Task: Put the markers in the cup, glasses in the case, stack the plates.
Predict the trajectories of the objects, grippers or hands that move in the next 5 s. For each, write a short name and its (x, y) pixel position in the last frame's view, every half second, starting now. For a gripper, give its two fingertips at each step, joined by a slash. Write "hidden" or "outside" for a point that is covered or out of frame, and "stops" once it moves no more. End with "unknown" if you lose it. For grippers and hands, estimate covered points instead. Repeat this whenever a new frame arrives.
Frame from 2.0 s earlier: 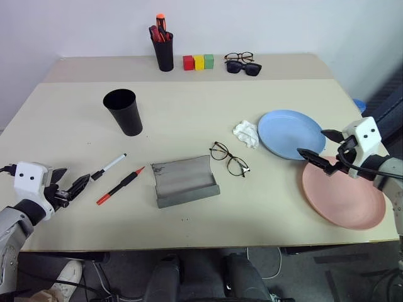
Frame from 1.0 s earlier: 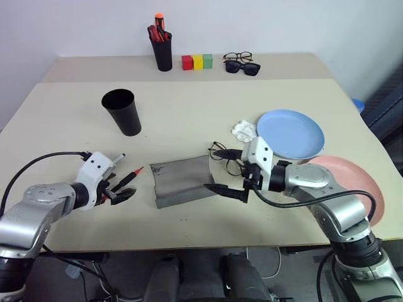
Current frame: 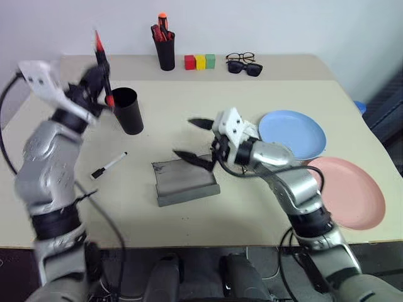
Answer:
red and black marker: (104, 69) (107, 70) (125, 111) (122, 113) stops
white marker with black cap: (108, 167) (106, 166) (105, 167) (101, 169) (106, 163) (118, 122) (84, 49) hidden (120, 111) stops
gray glasses case: (185, 181) (183, 181) (182, 181) (179, 181) (179, 181) (179, 181) (179, 181) (179, 181) (179, 181) (180, 180) (181, 173)
left gripper: (101, 63)/(106, 64) (98, 53)/(109, 55) (92, 74)/(120, 78) (80, 118)/(107, 126) (116, 157)/(121, 159) (121, 114)/(126, 116) (83, 47)/(92, 47) (98, 69)/(120, 75) (131, 97)/(155, 115) (172, 178)/(179, 205) (166, 168)/(173, 192)
right gripper: (173, 150)/(188, 120) (155, 124)/(176, 98) (152, 127)/(174, 101) (157, 132)/(177, 106) (155, 142)/(174, 114) (155, 148)/(172, 118) (149, 142)/(168, 113) (157, 142)/(175, 114) (186, 148)/(201, 120) (214, 156)/(228, 128) (216, 156)/(231, 132)

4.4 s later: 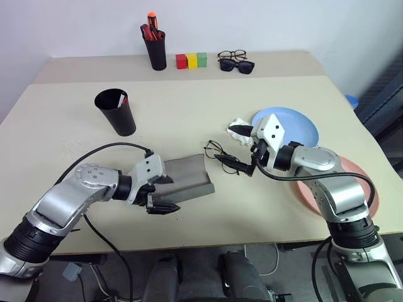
gray glasses case: (179, 181) (181, 174) (182, 168) (183, 164) stops
round thin-framed glasses: (223, 157) (223, 157) (223, 157) (224, 157) (225, 157) (227, 155) (227, 154) (228, 153) (227, 152) (227, 152) (227, 146)
left gripper: (173, 181)/(181, 208) (167, 170)/(174, 194) (161, 159)/(167, 181) (148, 155)/(156, 173) (141, 155)/(154, 171) (141, 157)/(154, 172) (139, 154)/(152, 170) (118, 154)/(134, 168) (125, 154)/(141, 168) (143, 160)/(156, 176) (147, 164)/(159, 181)
right gripper: (213, 155)/(227, 128) (215, 156)/(231, 131) (217, 156)/(234, 134) (221, 156)/(237, 138) (225, 155)/(233, 142) (227, 153)/(231, 145) (227, 152)/(231, 145) (200, 148)/(202, 143) (209, 151)/(213, 143) (223, 152)/(228, 144) (224, 145)/(227, 140)

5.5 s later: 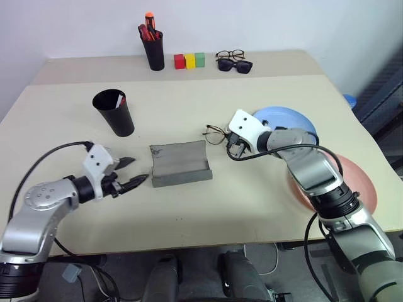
gray glasses case: (183, 164) (183, 164) (183, 165) (184, 165) (186, 165) (187, 170) (188, 174) stops
round thin-framed glasses: (226, 138) (173, 160) (187, 167) (187, 166) (188, 166) hidden hidden hidden hidden hidden hidden
blue plate: (286, 131) (286, 131) (286, 131) (287, 131) (289, 132) (290, 132) (291, 133) (291, 133) (292, 133) (316, 116) (345, 175)
crumpled white tissue: (241, 131) (241, 131) (241, 131) (243, 131) (244, 132) (245, 132) (246, 133) (246, 133) (246, 133) (249, 133) (245, 133)
left gripper: (135, 159)/(149, 175) (113, 159)/(128, 172) (113, 159)/(128, 173) (137, 143)/(147, 152) (161, 127)/(166, 131) (171, 142)/(173, 146) (176, 160)/(178, 165) (155, 131)/(157, 134) (167, 146)/(169, 150) (188, 158)/(190, 162) (203, 157)/(205, 162)
right gripper: (224, 137)/(227, 133) (171, 154)/(173, 151) (186, 161)/(188, 157) (193, 161)/(198, 150) (201, 160)/(207, 143) (205, 160)/(210, 142) (207, 159)/(212, 142) (226, 152)/(242, 135) (260, 149)/(268, 141) (288, 140)/(293, 133) (312, 184)/(324, 167)

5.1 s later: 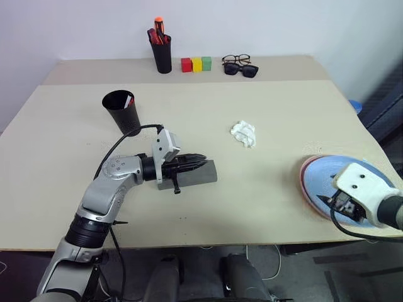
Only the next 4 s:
crumpled white tissue: (244, 133) (255, 135) (265, 137) (287, 148) (299, 159) (300, 162) (309, 170) (320, 185) (331, 199)
left gripper: (206, 157)/(208, 161) (195, 157)/(198, 161) (185, 157)/(188, 160) (183, 156)/(186, 160) (186, 159)/(188, 162) (187, 158)/(189, 161) (177, 156)/(179, 160) (159, 152)/(162, 155) (142, 148)/(145, 151)
right gripper: (316, 195)/(331, 176) (299, 173)/(309, 159) (281, 151)/(287, 142) (294, 146)/(300, 139) (296, 168)/(310, 160) (281, 166)/(293, 154) (273, 161)/(283, 150) (267, 151)/(280, 138) (260, 141)/(278, 126)

